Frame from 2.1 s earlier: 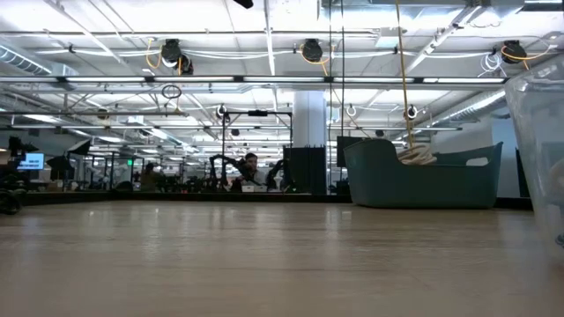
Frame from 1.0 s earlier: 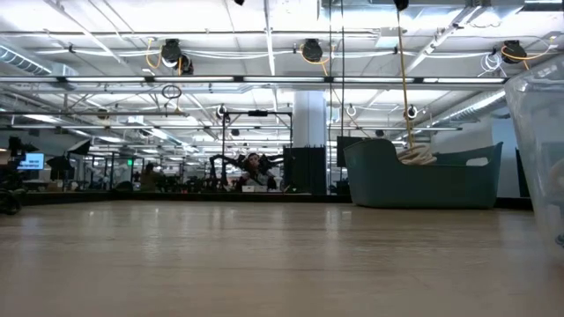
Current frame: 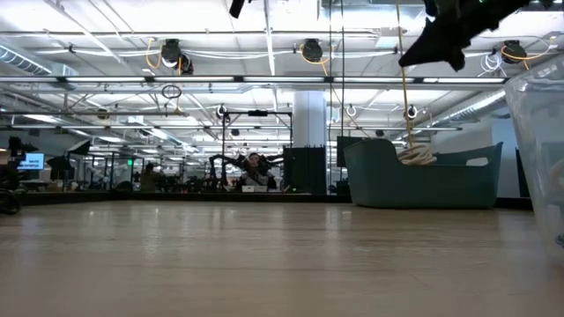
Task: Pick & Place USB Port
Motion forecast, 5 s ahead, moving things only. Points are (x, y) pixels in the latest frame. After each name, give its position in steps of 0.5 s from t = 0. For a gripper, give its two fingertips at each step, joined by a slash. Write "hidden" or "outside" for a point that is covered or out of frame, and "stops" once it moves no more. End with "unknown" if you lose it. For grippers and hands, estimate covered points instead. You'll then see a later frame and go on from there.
robot's left gripper: outside outside outside outside outside (286, 0)/outside (285, 3)/outside (285, 3)/outside (286, 2)/outside (269, 38)/(275, 30) (226, 40)/(227, 40)
robot's right gripper: (399, 58)/(399, 58) (422, 57)/(422, 57) (437, 57)/(437, 57) (453, 80)/(453, 80) (465, 95)/(465, 95) (474, 129)/(474, 129) (455, 128)/(455, 128) (455, 104)/(455, 104) (453, 101)/(453, 101) (450, 78)/(450, 78) (449, 82)/(449, 82)

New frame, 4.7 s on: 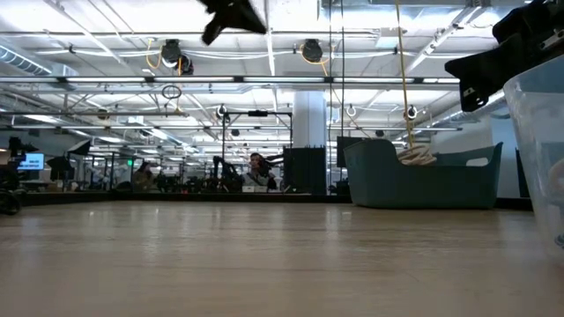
robot's left gripper: (267, 31)/(268, 30) (188, 38)/(188, 38) (154, 98)/(154, 98) (171, 50)/(171, 49) (167, 40)/(166, 38) (157, 63)/(157, 62) (141, 79)/(140, 78) (144, 65)/(143, 64) (146, 70)/(145, 69) (146, 94)/(145, 92) (146, 93)/(145, 92)

